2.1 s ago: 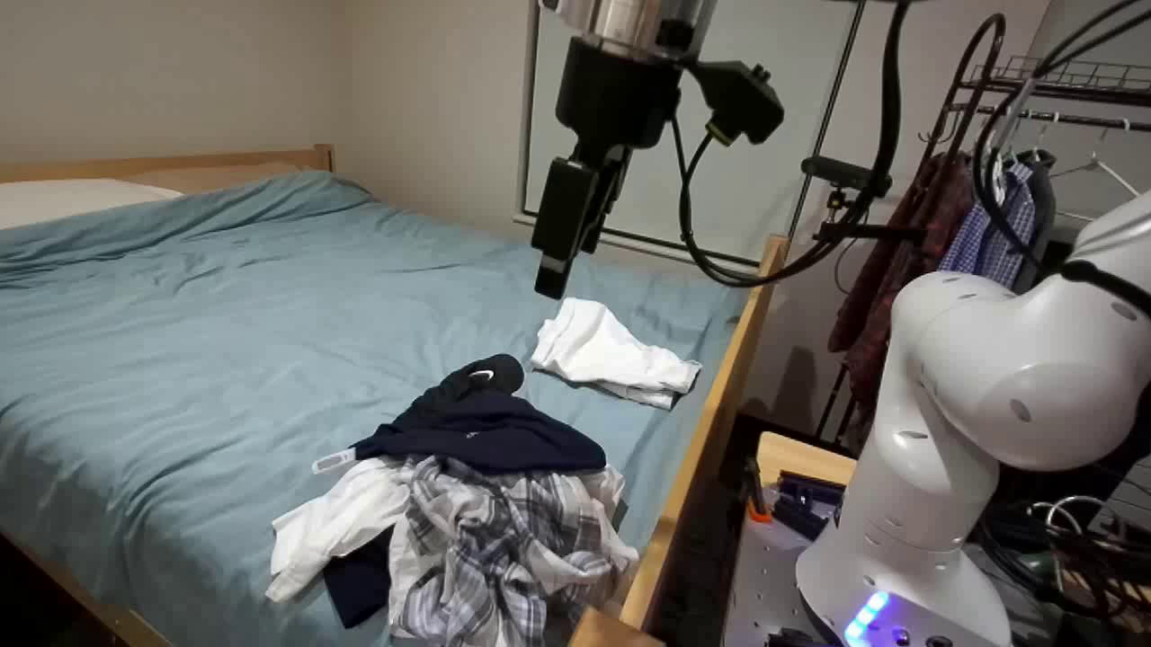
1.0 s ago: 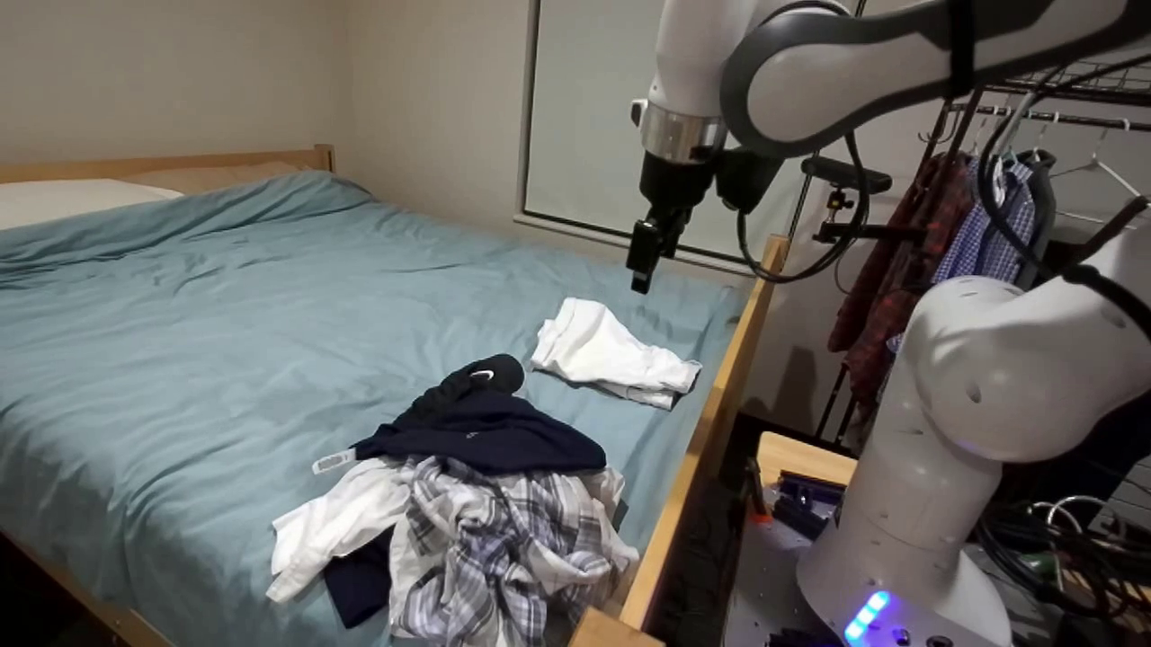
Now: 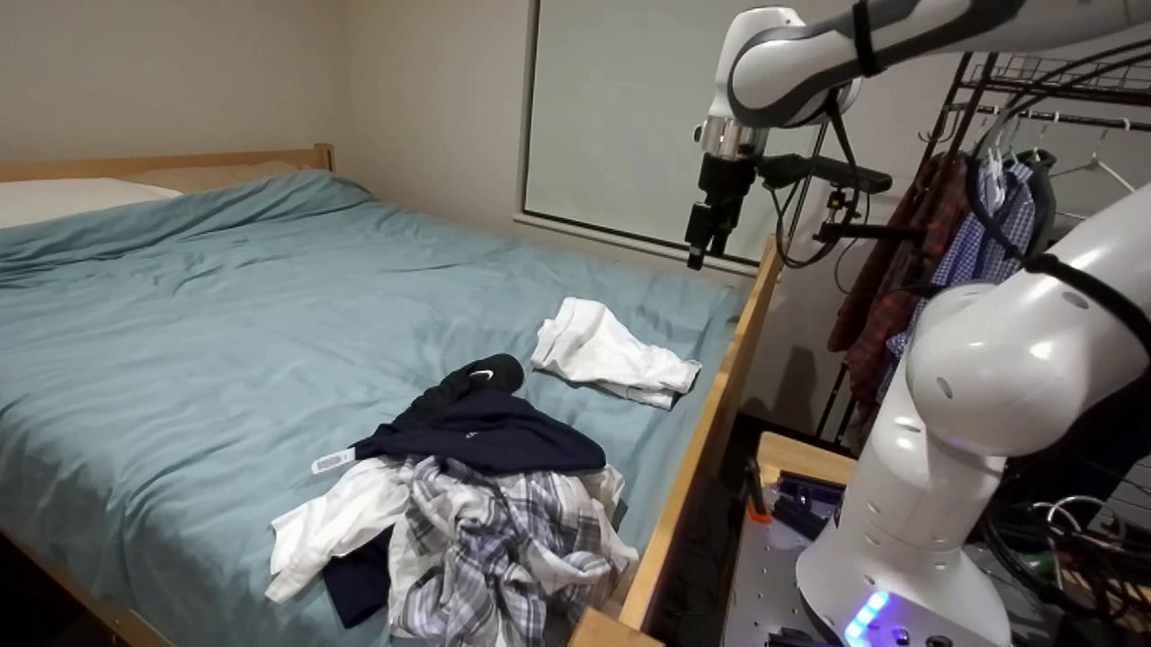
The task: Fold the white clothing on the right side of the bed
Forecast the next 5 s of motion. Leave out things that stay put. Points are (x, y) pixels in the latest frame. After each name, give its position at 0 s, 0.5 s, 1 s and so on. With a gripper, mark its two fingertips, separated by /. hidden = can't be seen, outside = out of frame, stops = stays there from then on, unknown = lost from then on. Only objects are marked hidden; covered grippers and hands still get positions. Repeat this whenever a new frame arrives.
gripper: (716, 256)/(694, 269) (706, 247)/(686, 260) (675, 253)/(639, 257) (632, 252)/(590, 253) (630, 261)/(587, 259) (617, 278)/(578, 276) (595, 281)/(557, 282) (589, 296)/(552, 298) (579, 314)/(545, 316) (585, 324)/(554, 327) (584, 326)/(553, 329)

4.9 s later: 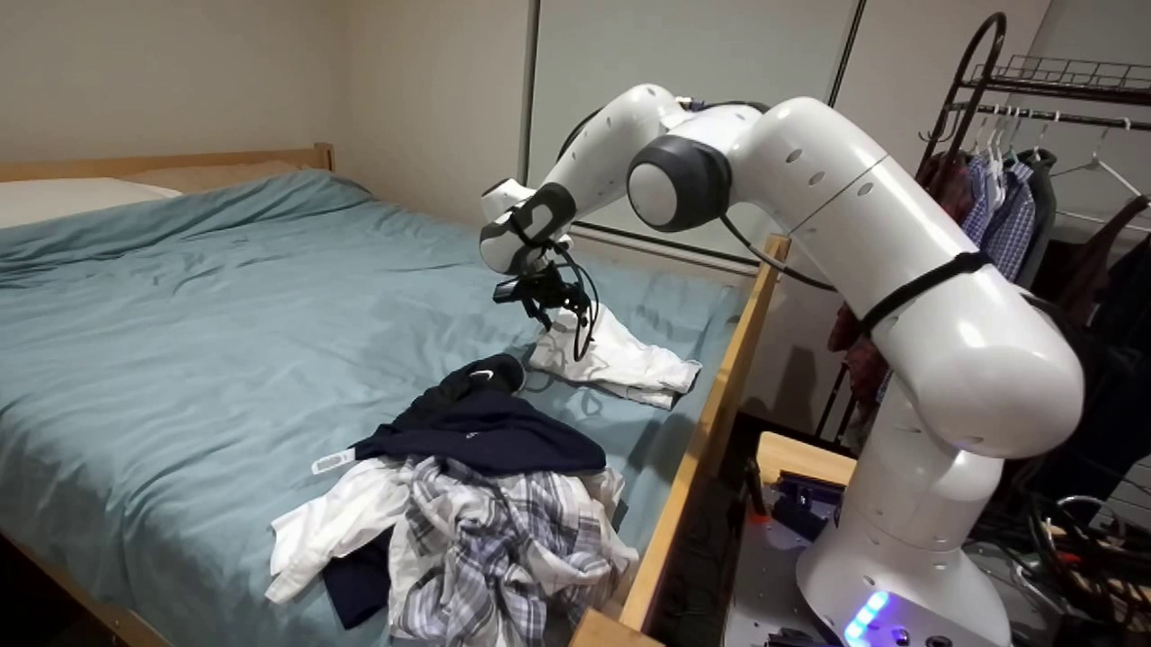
white garment: (608, 354) (608, 354) (608, 354) (608, 354) (601, 350) (588, 342) (575, 334) (566, 324) (567, 331) stops
gripper: (585, 325)/(553, 329) (574, 327)/(542, 331) (579, 338)/(549, 343) (573, 341)/(553, 345) (570, 336)/(565, 337) (555, 306)/(552, 307) (536, 278)/(534, 278) (533, 260)/(530, 259) (536, 276)/(533, 276) (545, 315)/(525, 317) (562, 303)/(529, 312)

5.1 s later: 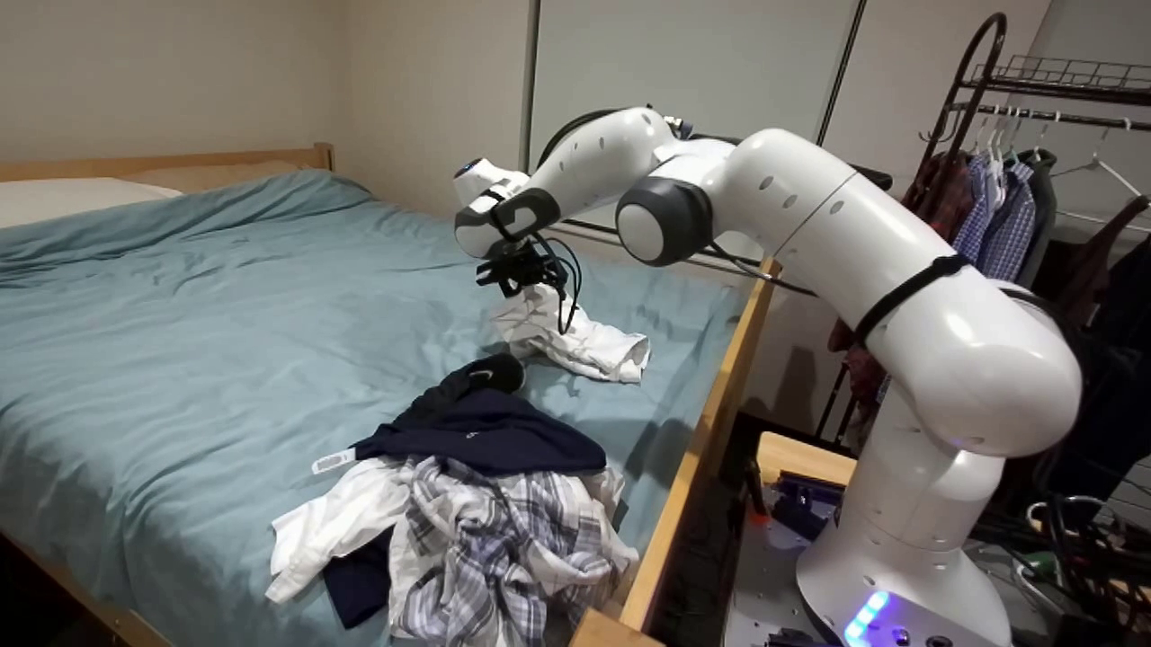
white garment: (567, 336) (567, 336) (568, 336) (568, 333) (571, 330) (586, 334) (611, 338) stops
gripper: (563, 298)/(530, 306) (554, 288)/(522, 289) (560, 295)/(540, 296) (559, 277)/(556, 276) (591, 275)/(589, 275) (650, 318)/(648, 320) (717, 358)/(709, 366) (700, 344)/(673, 359) (669, 303)/(630, 312) (624, 285)/(587, 281) (604, 297)/(574, 286)

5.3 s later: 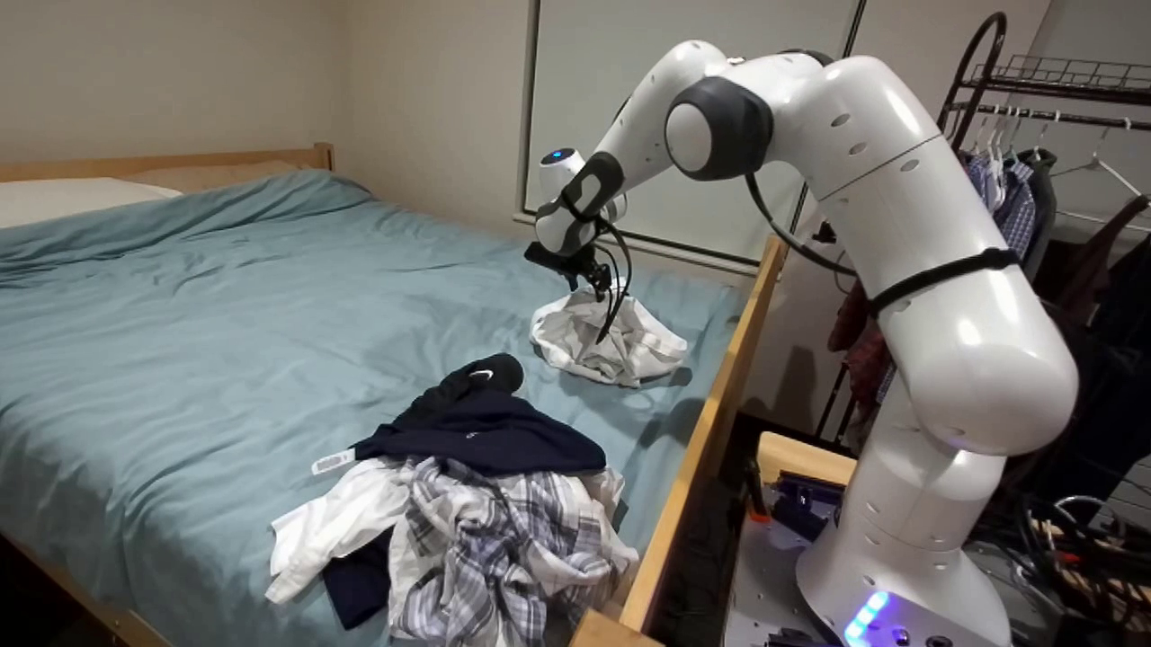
white garment: (606, 338) (606, 338) (612, 341) (622, 340) (629, 342) stops
gripper: (600, 299)/(576, 289) (591, 300)/(579, 296) (608, 301)/(603, 301) (657, 309)/(652, 311) (699, 345)/(694, 348) (693, 321)/(674, 335) (662, 281)/(625, 299) (636, 285)/(597, 290) (611, 308)/(581, 305) (601, 314)/(580, 308) (611, 319)/(599, 320)

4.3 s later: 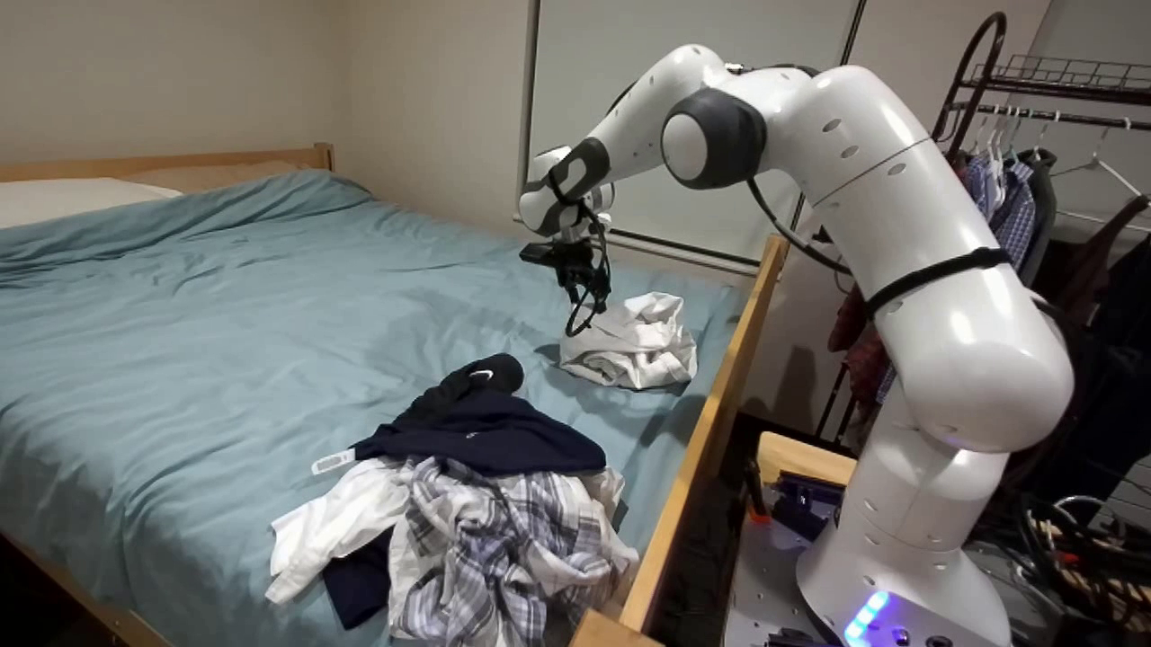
white garment: (631, 343) (632, 343) (635, 343) (651, 355) (660, 363) (653, 361) (635, 352) stops
gripper: (602, 311)/(578, 304) (603, 321)/(586, 321) (633, 308)/(632, 309) (669, 337)/(666, 338) (705, 364)/(697, 372) (693, 346)/(668, 366) (664, 318)/(627, 334) (675, 291)/(636, 303) (608, 267)/(568, 273) (555, 257)/(512, 259) (553, 254)/(510, 256)

